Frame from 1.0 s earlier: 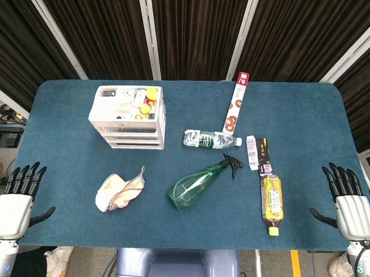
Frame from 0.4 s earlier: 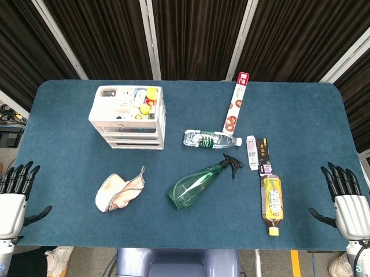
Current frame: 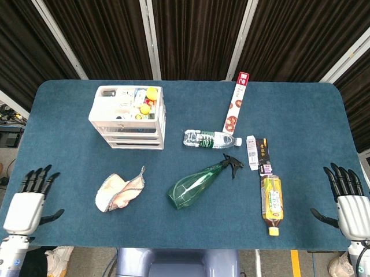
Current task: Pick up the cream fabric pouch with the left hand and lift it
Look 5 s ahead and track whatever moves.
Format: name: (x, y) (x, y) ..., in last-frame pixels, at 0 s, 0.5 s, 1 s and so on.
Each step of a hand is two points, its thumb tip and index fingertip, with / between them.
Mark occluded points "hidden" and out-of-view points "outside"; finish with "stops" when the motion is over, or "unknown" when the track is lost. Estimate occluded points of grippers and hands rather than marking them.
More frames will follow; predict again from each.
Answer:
cream fabric pouch: (119, 191) (119, 191) (121, 190) (117, 182) (114, 167) (113, 164) (121, 165) (124, 164) (124, 164) (122, 164) (120, 164)
left robot hand: (63, 211)/(59, 173) (101, 215)/(104, 185) (114, 205)/(117, 184) (113, 196)/(112, 176) (112, 184)/(107, 162) (109, 183)/(104, 159) (117, 182)/(113, 159) (120, 182)/(117, 159) (121, 181)/(117, 159) (119, 181)/(115, 159) (117, 181)/(113, 159)

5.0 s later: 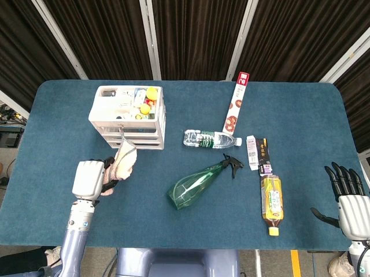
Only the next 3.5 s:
cream fabric pouch: (120, 164) (120, 164) (119, 164) (116, 163) (114, 162) (112, 162) (120, 159) (120, 159)
left robot hand: (117, 181)/(113, 159) (116, 182)/(112, 160) (115, 181)/(111, 158) (113, 181)/(109, 159) (111, 179)/(106, 158) (108, 179)/(100, 156) (112, 177)/(97, 145) (106, 178)/(93, 143)

